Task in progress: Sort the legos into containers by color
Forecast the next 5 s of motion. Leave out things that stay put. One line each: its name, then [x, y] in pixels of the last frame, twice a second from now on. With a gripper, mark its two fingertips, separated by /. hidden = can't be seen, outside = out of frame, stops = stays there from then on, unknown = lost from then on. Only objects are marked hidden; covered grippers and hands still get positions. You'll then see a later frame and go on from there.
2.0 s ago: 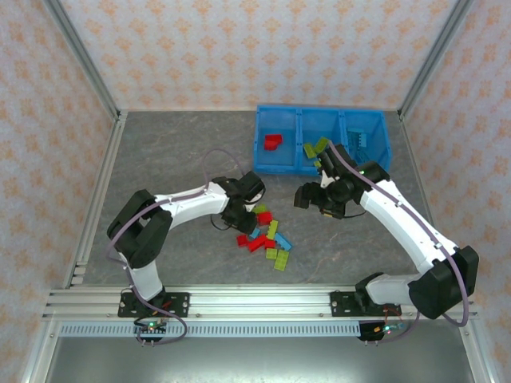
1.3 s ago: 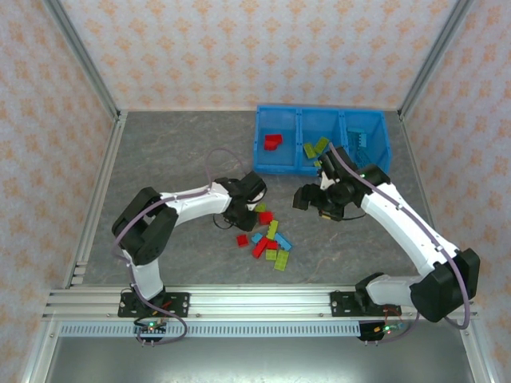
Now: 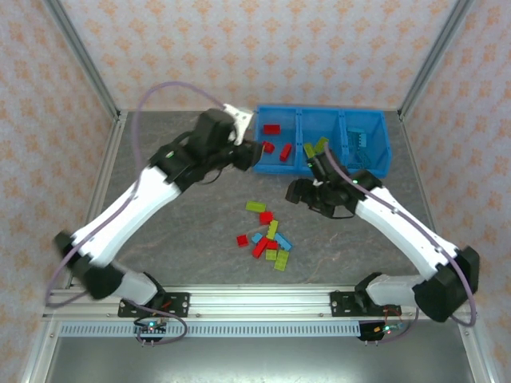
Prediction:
chunky red brick: [265, 218] hidden hidden hidden hidden hidden [278, 148] stops
long green brick: [255, 207] [255, 207] [255, 205] [255, 205] [255, 205] [255, 205] [255, 205] hidden hidden hidden [311, 135]
long blue brick: [283, 241] [283, 241] [292, 241] [311, 240] stops
robot's left gripper: [244, 141]/[258, 147] [206, 198]/[221, 223] [211, 211]/[222, 242] [211, 208]/[224, 239] [212, 206]/[226, 237] [214, 207]/[227, 238] stops
robot's right gripper: [291, 197]/[313, 206] [254, 217]/[279, 215] [260, 219]/[272, 218] [271, 161]/[283, 161] [267, 135]/[284, 136] [269, 166]/[293, 169] [243, 205]/[270, 204] [248, 206]/[265, 205] [273, 180]/[290, 183] [323, 120]/[336, 129] [320, 128]/[343, 141]

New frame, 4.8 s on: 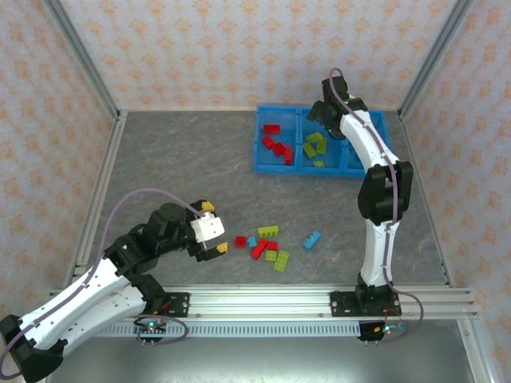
long green brick: [315, 137] [305, 132] stops
long blue brick: [311, 240] [311, 240] [311, 240] [314, 242] hidden [364, 150] hidden hidden hidden hidden hidden
robot's left gripper: [214, 210]/[226, 242] [214, 210]/[226, 241] [215, 210]/[226, 242] [215, 210]/[226, 242] [214, 210]/[226, 242] [208, 206]/[222, 237] [205, 202]/[223, 231] [209, 192]/[237, 199] [225, 235]/[240, 232] [233, 243]/[245, 241] [232, 237]/[240, 236]
robot's right gripper: [316, 117]/[338, 129] [314, 174]/[339, 186] [305, 233]/[324, 242] [310, 240]/[316, 243] [332, 192]/[337, 196] [362, 144]/[366, 149] [360, 135]/[372, 148] [316, 169]/[335, 181] [310, 189]/[330, 201] [310, 190]/[330, 202] [285, 204]/[305, 213]

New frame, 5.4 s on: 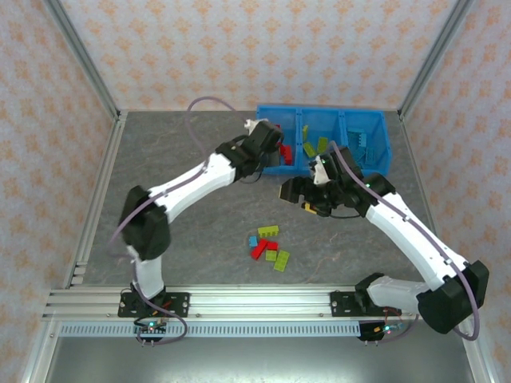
long green brick: [268, 231] [268, 231] [268, 231] [268, 230] [267, 229] hidden hidden [311, 156] hidden [306, 159] [306, 159]
robot's left gripper: [264, 153]/[272, 152] [264, 136]/[278, 136] [224, 147]/[241, 149] [198, 190]/[221, 214] [212, 204]/[226, 236] [217, 206]/[229, 239] [212, 204]/[227, 235] [213, 204]/[228, 235] [214, 209]/[225, 242] [213, 213]/[223, 246] [213, 214]/[223, 246]
robot's right gripper: [282, 197]/[302, 206] [290, 195]/[311, 205] [271, 213]/[297, 218] [257, 230]/[281, 230] [262, 227]/[276, 227] [314, 167]/[327, 174] [314, 140]/[330, 150] [316, 144]/[337, 155] [265, 242]/[290, 229] [251, 257]/[271, 240] [252, 256]/[266, 243]

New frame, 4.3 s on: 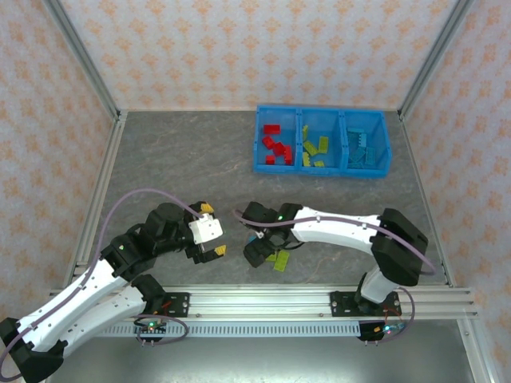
robot's right gripper: [255, 257]/[278, 240] [251, 258]/[267, 244] [255, 244]/[269, 234] [287, 192]/[303, 193] [275, 126]/[290, 131] [270, 122]/[292, 128] [293, 176]/[318, 179] [251, 238]/[273, 233] [248, 238]/[257, 236] [263, 218]/[268, 218] [351, 159]/[356, 163]

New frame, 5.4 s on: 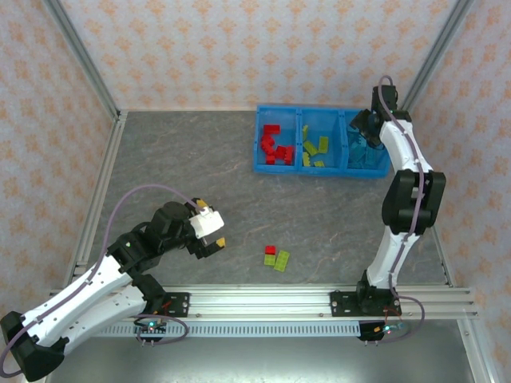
small red brick: [270, 250] [270, 250] [270, 250] [270, 250] hidden hidden [280, 133] [279, 140] stops
robot's left gripper: [207, 208]/[222, 237] [208, 206]/[225, 234] [221, 201]/[241, 223] [224, 211]/[243, 233] [223, 212]/[243, 234] [222, 208]/[242, 230] [218, 213]/[242, 223] [248, 239]/[270, 246] [268, 256]/[280, 261] [264, 256]/[276, 261] [265, 256]/[273, 259]
robot's right gripper: [357, 125]/[370, 137] [339, 156]/[360, 170] [271, 228]/[295, 232] [263, 248]/[283, 249] [270, 243]/[278, 243] [288, 149]/[295, 151] [280, 121]/[298, 127] [316, 156]/[342, 166] [321, 169]/[348, 180] [319, 171]/[346, 181] [312, 186]/[339, 196]

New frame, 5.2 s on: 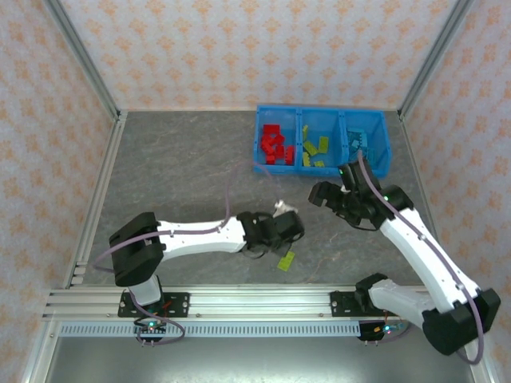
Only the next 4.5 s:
long green brick: [286, 260] [286, 260] [286, 260] [286, 260] [286, 260] [286, 260] [292, 248] hidden [314, 133] [314, 134]
small green brick: [319, 164] hidden [329, 164] stops
robot's left gripper: [277, 236]/[285, 240] [313, 151]/[321, 153] [312, 137]/[325, 141] [274, 134]/[289, 137] [226, 188]/[246, 206] [221, 218]/[233, 251] [222, 221]/[232, 255] [224, 199]/[246, 225] [202, 195]/[231, 210] [176, 190]/[208, 200]
robot's right gripper: [315, 197]/[340, 210] [335, 187]/[356, 206] [338, 191]/[359, 210] [325, 201]/[347, 218] [277, 243]/[302, 250] [280, 258]/[298, 262] [288, 247]/[295, 249] [316, 160]/[323, 163] [316, 122]/[332, 126] [337, 146]/[362, 154]

